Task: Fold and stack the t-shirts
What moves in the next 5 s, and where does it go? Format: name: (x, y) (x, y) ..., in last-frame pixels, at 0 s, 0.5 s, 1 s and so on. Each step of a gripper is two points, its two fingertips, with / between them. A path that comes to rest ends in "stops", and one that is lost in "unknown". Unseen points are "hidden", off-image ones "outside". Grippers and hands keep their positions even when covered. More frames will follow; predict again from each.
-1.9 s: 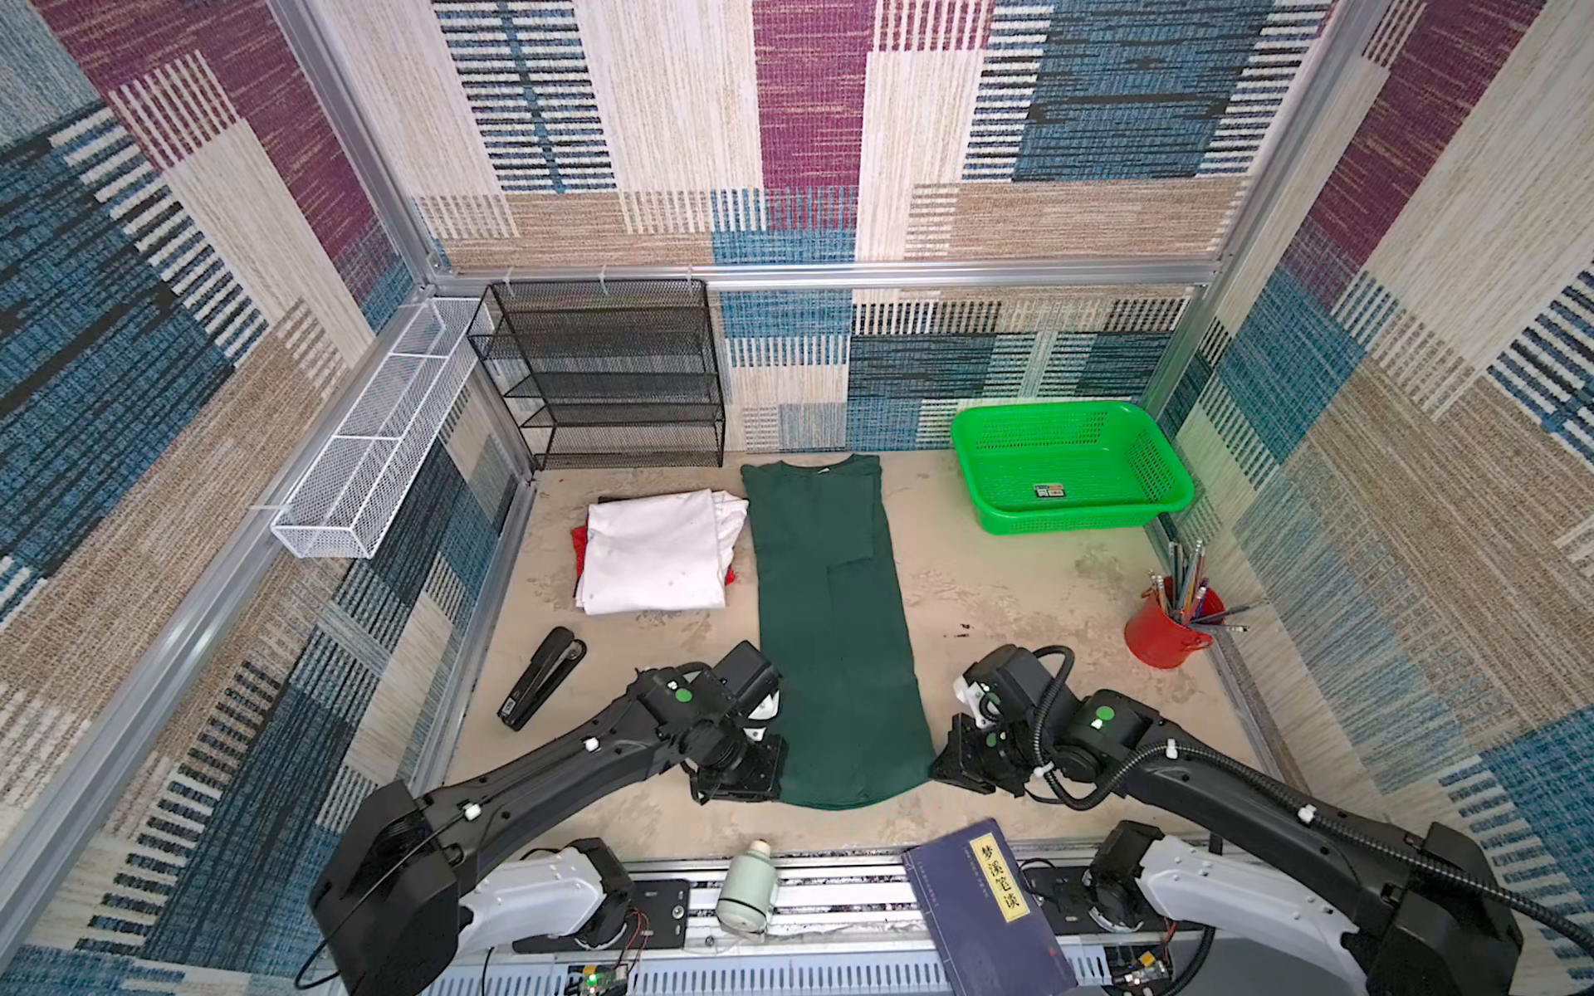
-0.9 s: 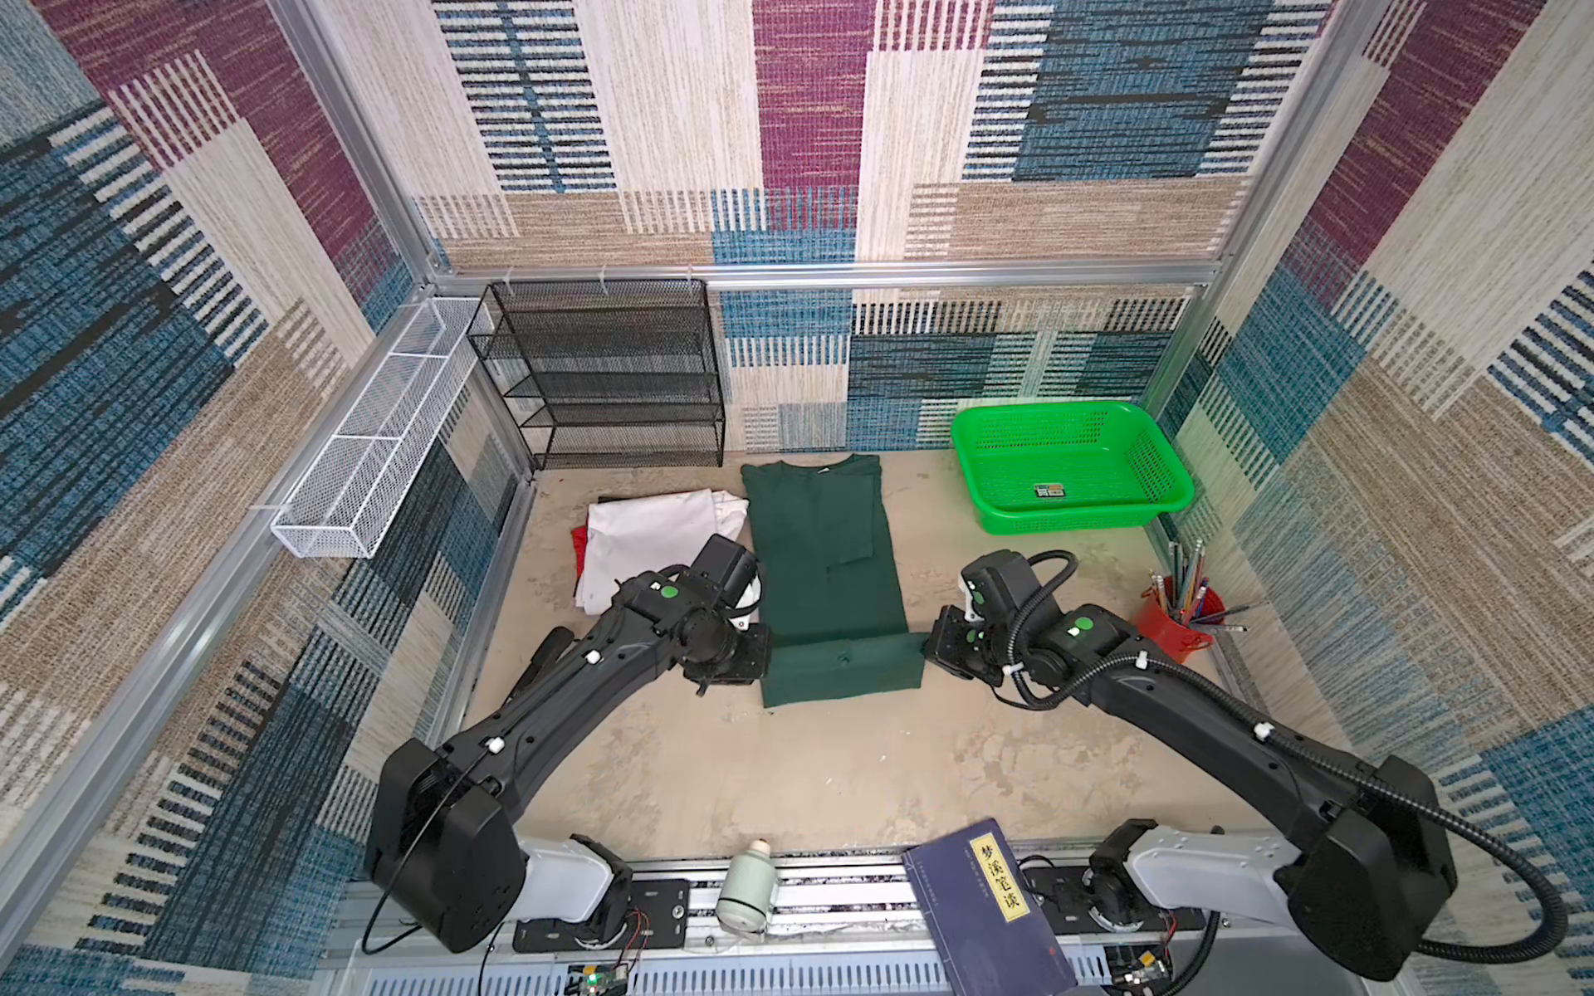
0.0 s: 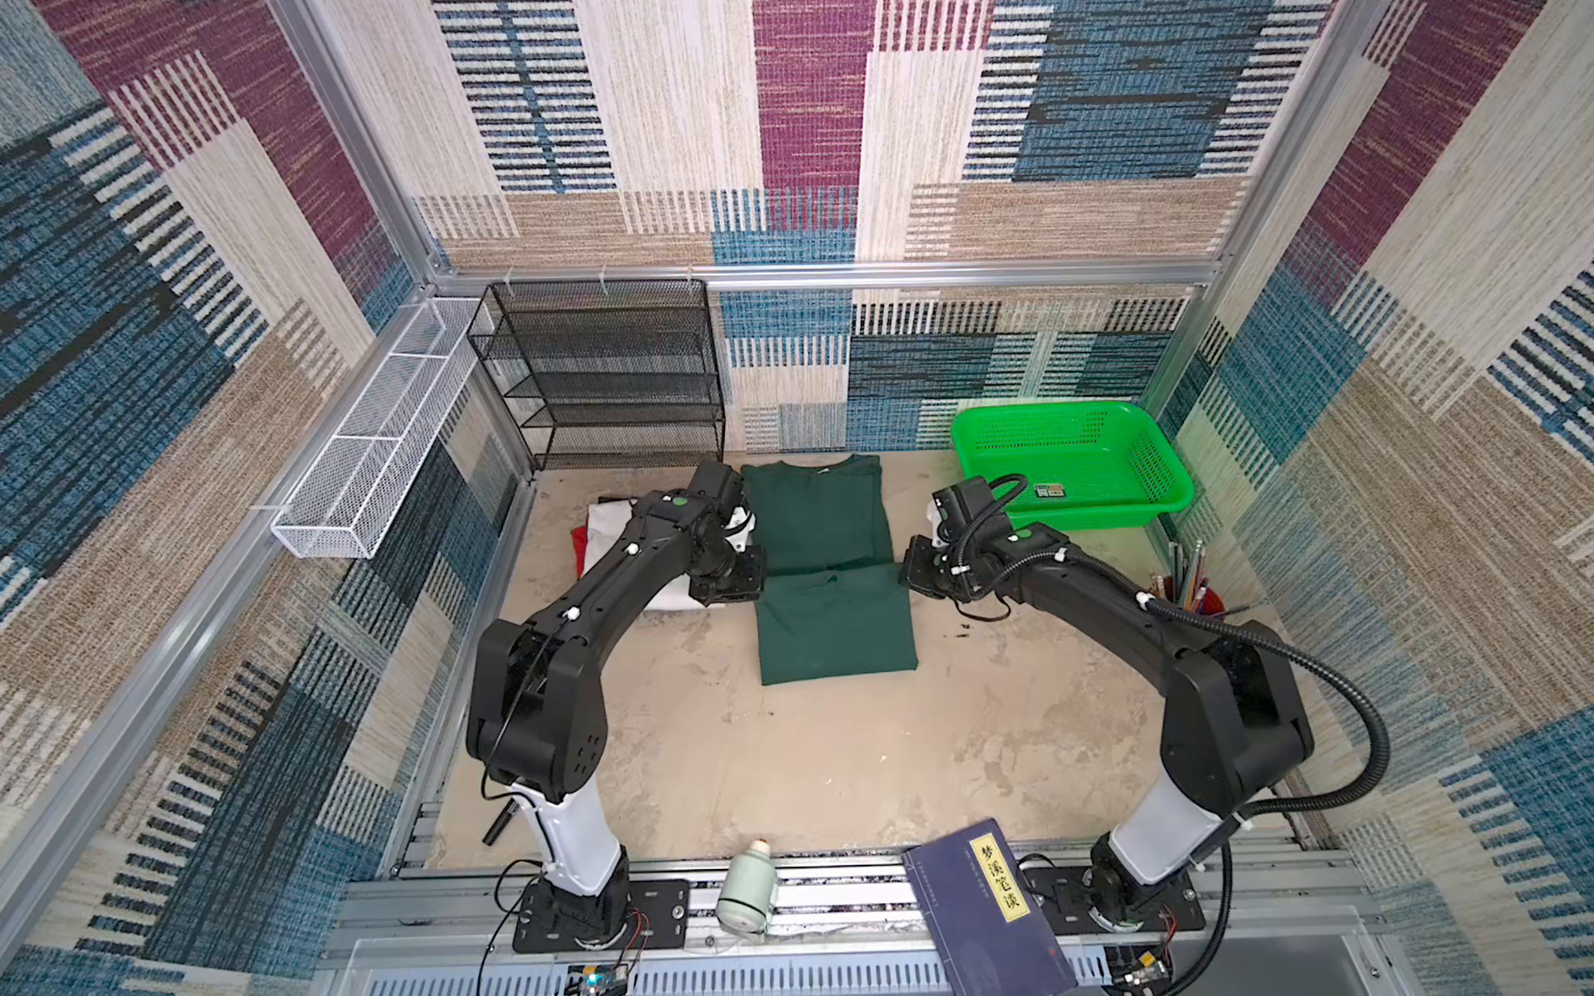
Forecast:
dark green t-shirt: (827, 570) (824, 563) (824, 560) (824, 560) (828, 560) (829, 560) (829, 560) (829, 560) (829, 561) (841, 577) (854, 593)
left gripper: (765, 578)/(760, 588) (765, 555)/(760, 565) (768, 558)/(763, 568) (778, 560)/(771, 570) (790, 555)/(783, 565) (791, 549)/(784, 559) (797, 581)/(789, 590) (811, 637)/(801, 646) (807, 653)/(798, 663) (794, 682)/(788, 693) (799, 688)/(792, 699)
right gripper: (899, 573)/(904, 583) (892, 555)/(897, 565) (883, 554)/(890, 563) (871, 559)/(879, 569) (852, 555)/(859, 565) (870, 551)/(877, 561) (899, 581)/(907, 591) (902, 621)/(909, 631) (900, 632)/(907, 642) (916, 655)/(923, 665) (917, 671)/(926, 680)

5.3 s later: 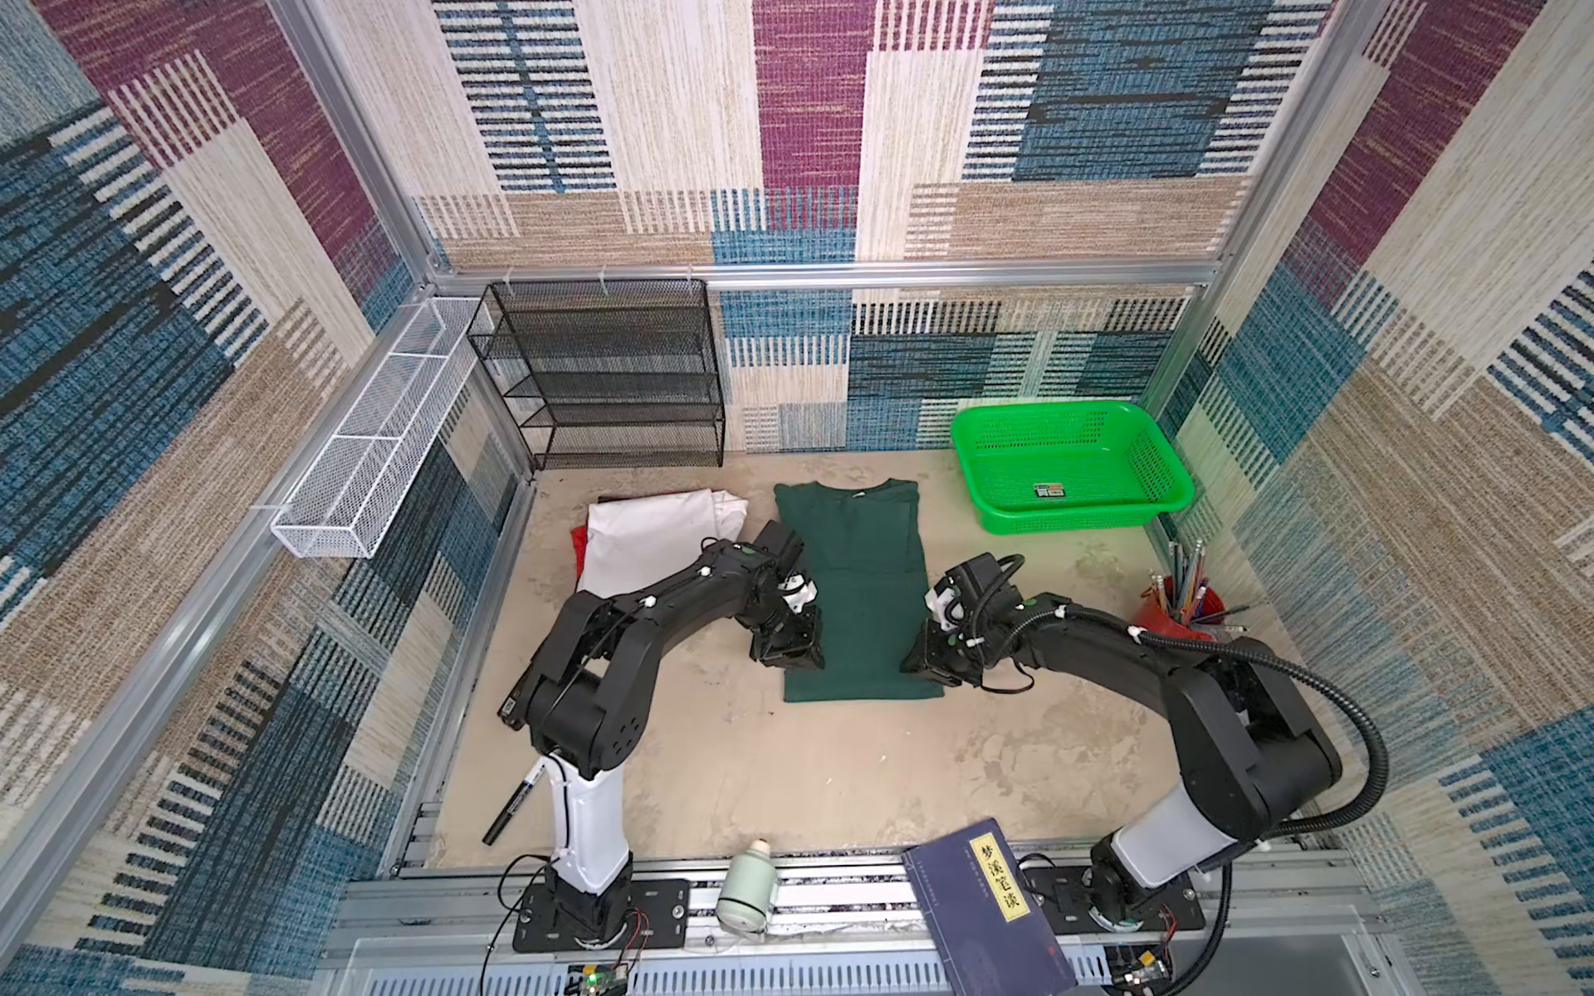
dark green t-shirt: (854, 593) (843, 613) (837, 625) (837, 625) (839, 627) (844, 630) stops
left gripper: (824, 660)/(814, 667) (803, 697)/(793, 706) (813, 710)/(804, 719) (846, 707)/(837, 713) (826, 722)/(816, 728) (798, 715)/(788, 722) (798, 722)/(788, 730) (783, 733)/(773, 743) (791, 753)/(776, 765) stops
right gripper: (899, 665)/(909, 672) (927, 696)/(936, 705) (914, 706)/(923, 715) (876, 701)/(886, 709) (893, 713)/(903, 723) (900, 715)/(910, 724) (896, 729)/(905, 738) (921, 747)/(929, 757) stops

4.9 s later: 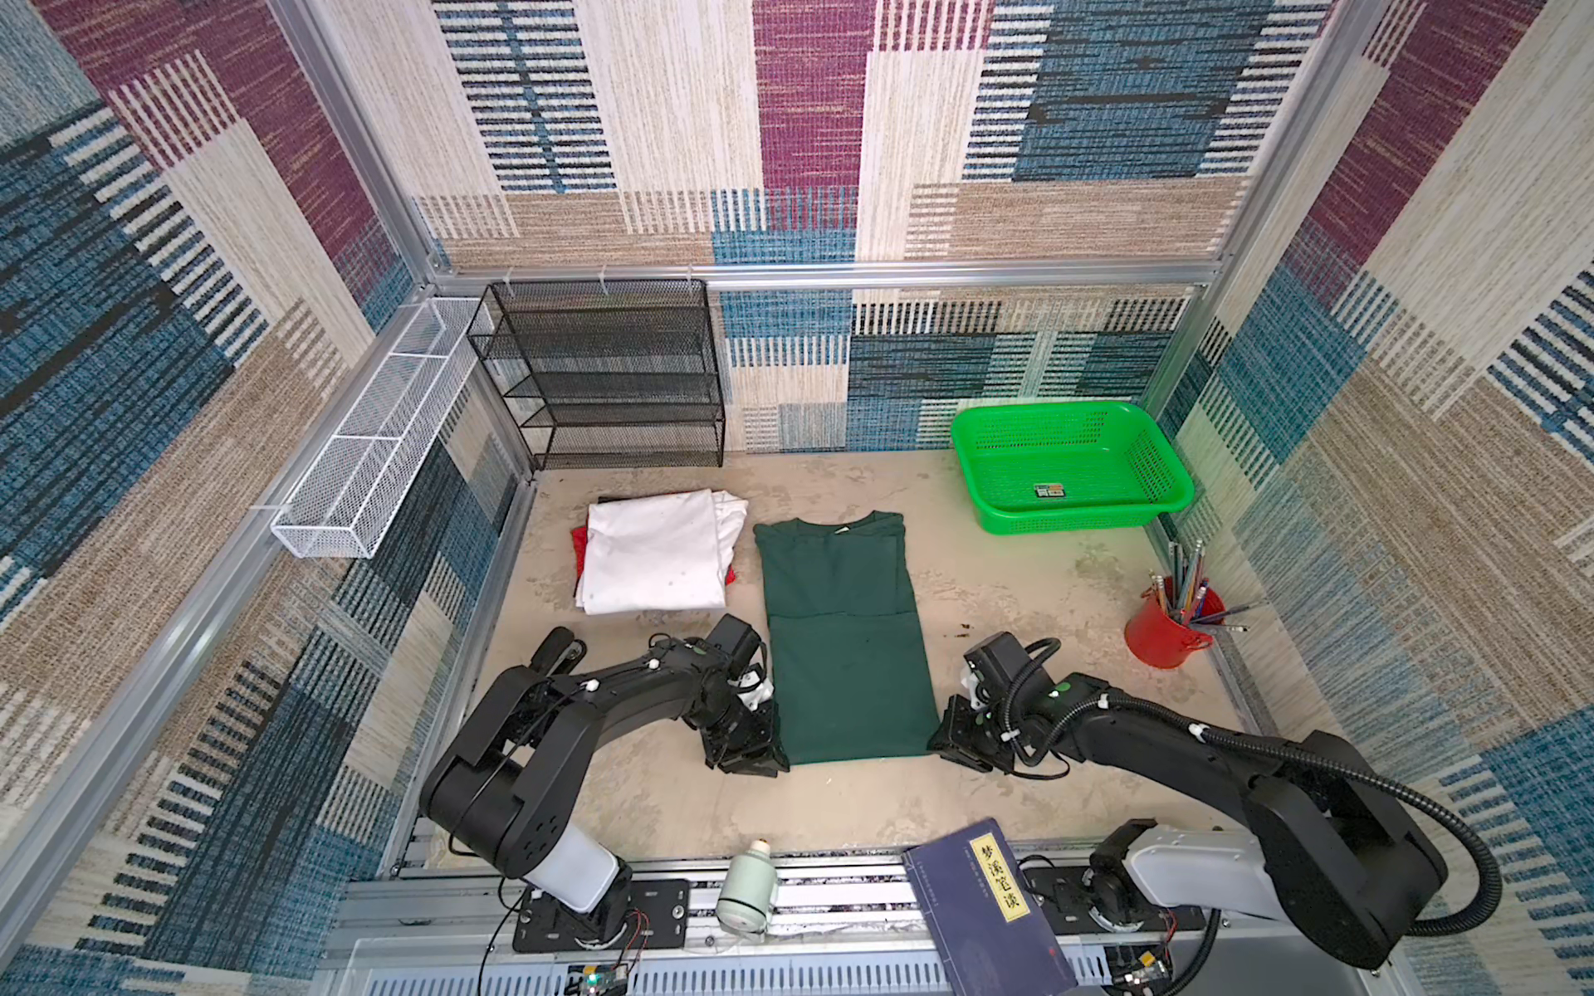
left gripper: (790, 764)/(777, 774) (786, 756)/(777, 765) (782, 749)/(776, 759) (772, 740)/(767, 751) (774, 687)/(768, 699) (783, 620)/(776, 630) (781, 586)/(775, 596) (774, 578)/(767, 587) (771, 577)/(763, 586) (761, 585)/(754, 596) (755, 579)/(747, 591)
right gripper: (927, 742)/(936, 752) (935, 737)/(944, 747) (944, 729)/(951, 739) (952, 711)/(958, 721) (955, 671)/(960, 683) (951, 622)/(956, 634) (936, 583)/(942, 595) (909, 565)/(917, 576) (897, 554)/(904, 565) (892, 550)/(900, 561) (878, 530)/(885, 540)

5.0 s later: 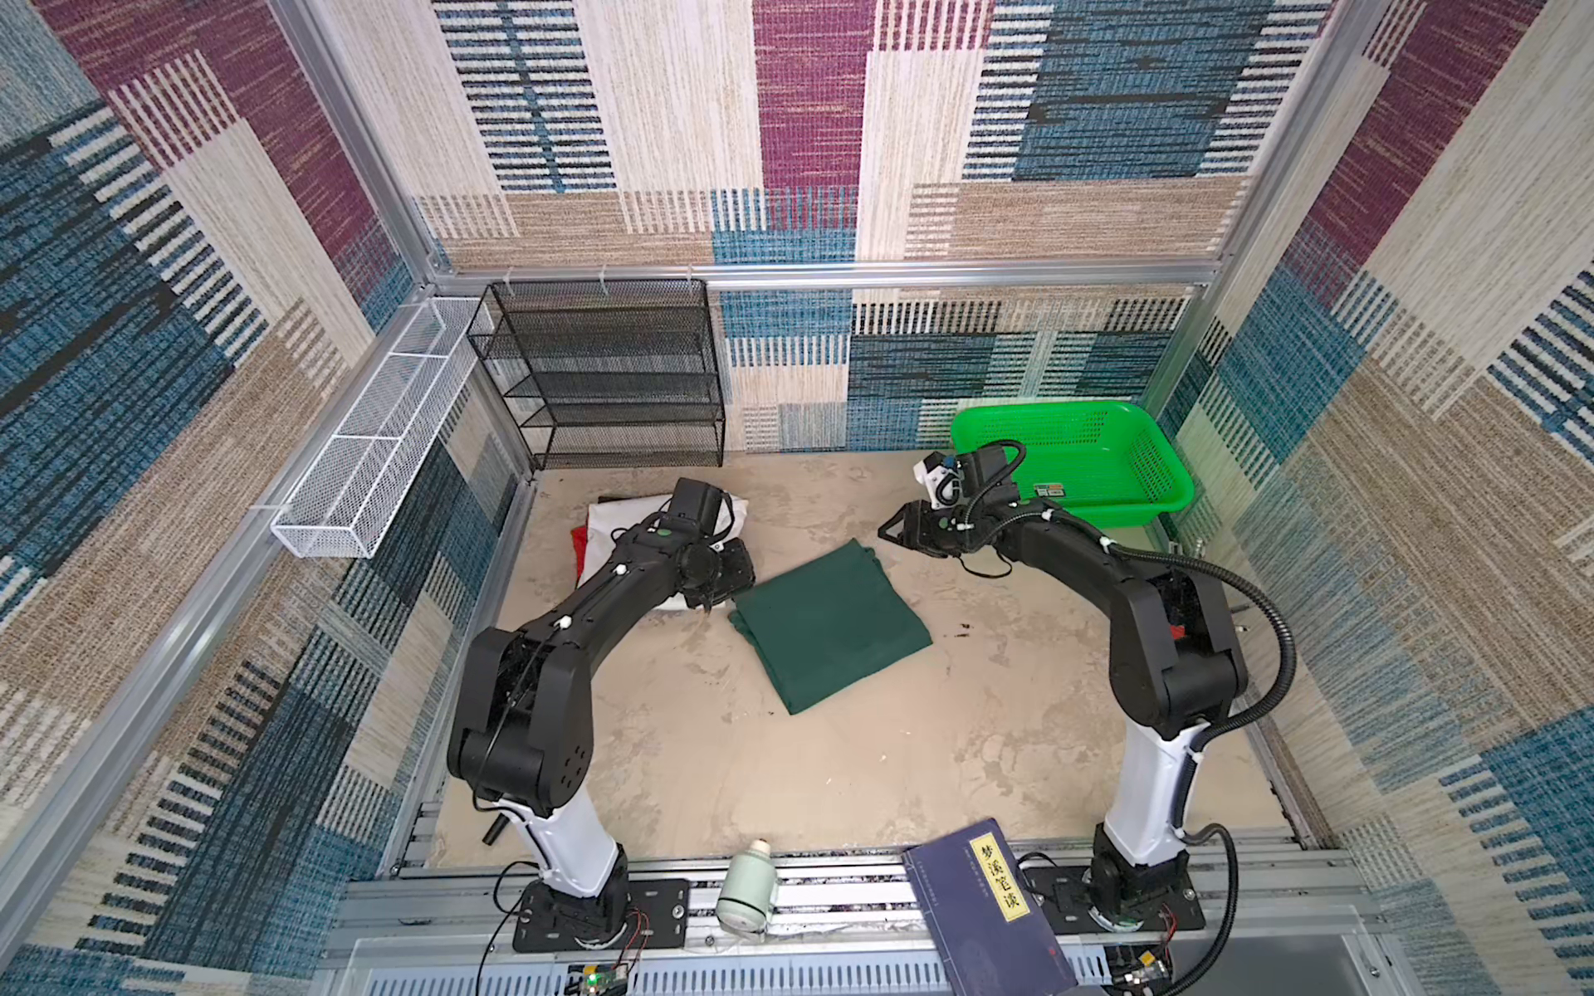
dark green t-shirt: (829, 625) (829, 625) (835, 648) (837, 659) (841, 654) (844, 649) (844, 647) (844, 647) (844, 650) (843, 654) (834, 661)
left gripper: (755, 578)/(747, 590) (780, 583)/(770, 595) (781, 584)/(773, 595) (798, 581)/(790, 591) (792, 582)/(783, 592) (783, 602)/(775, 613) (780, 621)/(773, 633) (788, 655)/(778, 667) (779, 651)/(771, 666) (791, 686)/(781, 699) (786, 693)/(776, 706)
right gripper: (877, 528)/(884, 538) (827, 543)/(837, 550) (870, 584)/(880, 593) (885, 593)/(894, 603) (878, 577)/(887, 587) (884, 594)/(893, 604) (907, 626)/(914, 637) (894, 647)/(904, 657) (909, 648)/(917, 660) (902, 675)/(912, 685) (904, 675)/(914, 685)

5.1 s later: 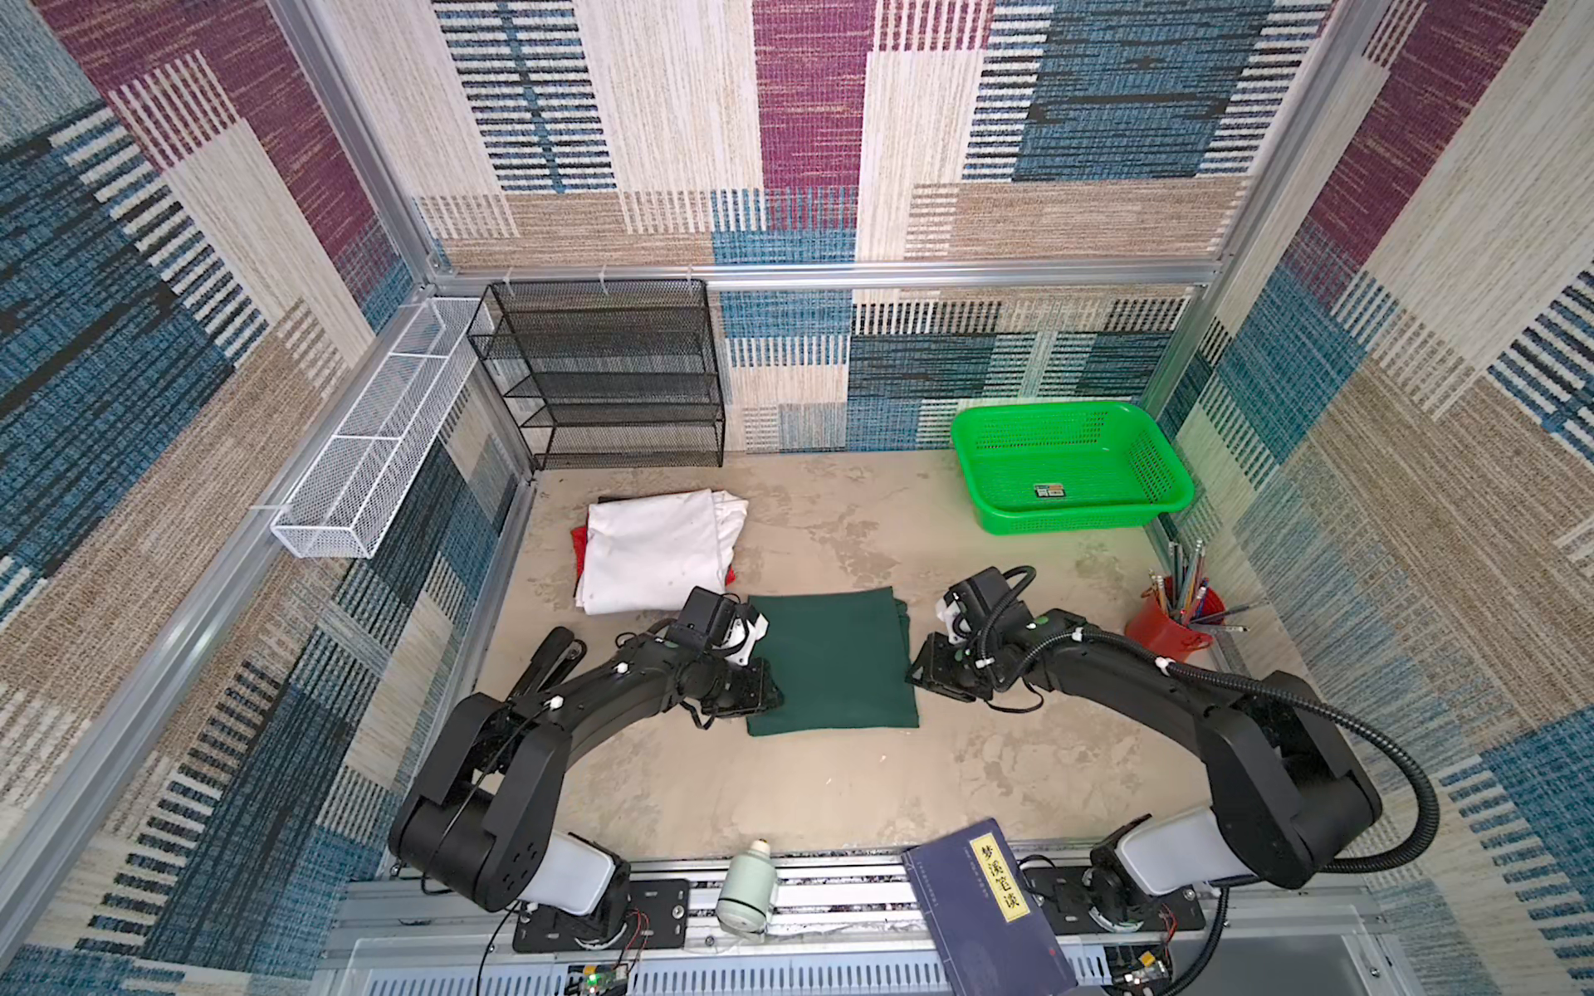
left gripper: (785, 695)/(775, 707) (790, 707)/(781, 721) (795, 720)/(787, 734) (797, 725)/(790, 740) (795, 725)/(788, 740) (800, 711)/(792, 725) (827, 715)/(819, 725) (767, 717)/(757, 730) (772, 642)/(765, 657) stops
right gripper: (904, 675)/(914, 685) (895, 669)/(904, 679) (885, 662)/(893, 672) (840, 688)/(849, 698) (822, 719)/(832, 729) (832, 712)/(842, 722) (839, 712)/(849, 722) (847, 720)/(857, 730) (867, 657)/(877, 667) (876, 659)/(886, 669) (878, 647)/(886, 657)

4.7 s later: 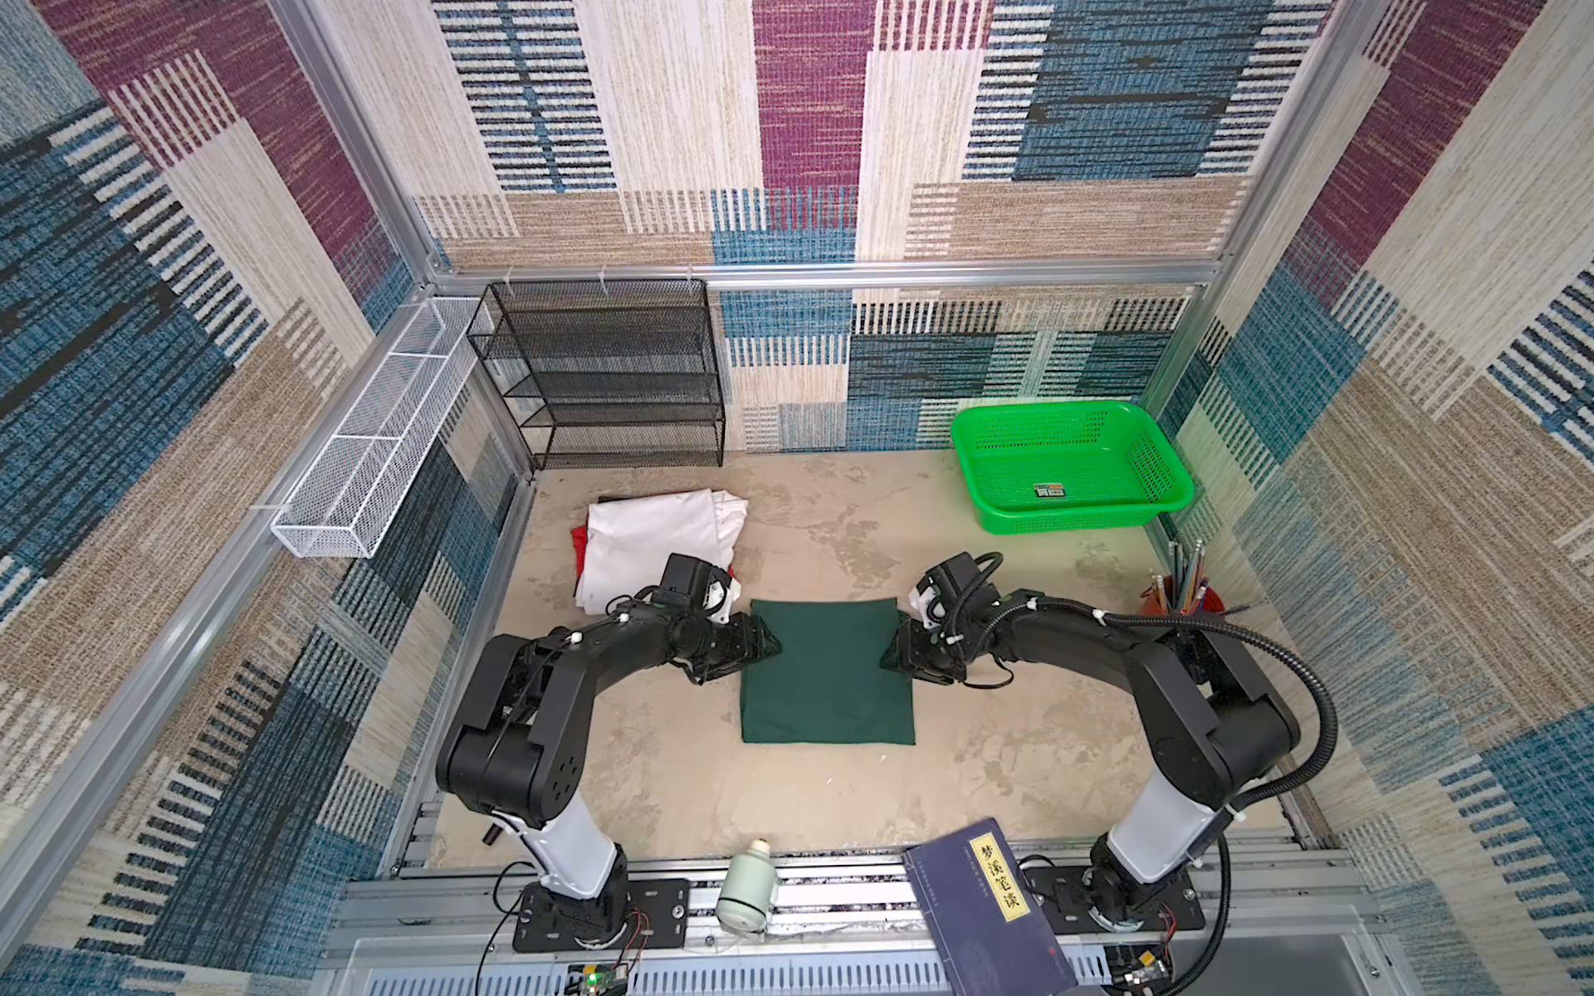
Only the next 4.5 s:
dark green t-shirt: (827, 672) (827, 670) (794, 625) (764, 586) (734, 548) (704, 534) (684, 519) (672, 523) (663, 530) (660, 534)
left gripper: (782, 642)/(772, 655) (775, 642)/(767, 655) (765, 570)/(760, 583) (750, 526)/(743, 539) (736, 481)/(726, 496) (695, 466)/(685, 484) (664, 461)/(655, 478) (639, 471)/(630, 488) (619, 485)/(611, 500) (607, 497)/(600, 512)
right gripper: (879, 660)/(889, 670) (877, 640)/(884, 650) (837, 575)/(842, 585) (826, 580)/(831, 590) (815, 585)/(820, 595) (812, 590)/(817, 600) (807, 597)/(812, 607) (795, 591)/(800, 601) (783, 588)/(788, 598) (772, 585)/(777, 595)

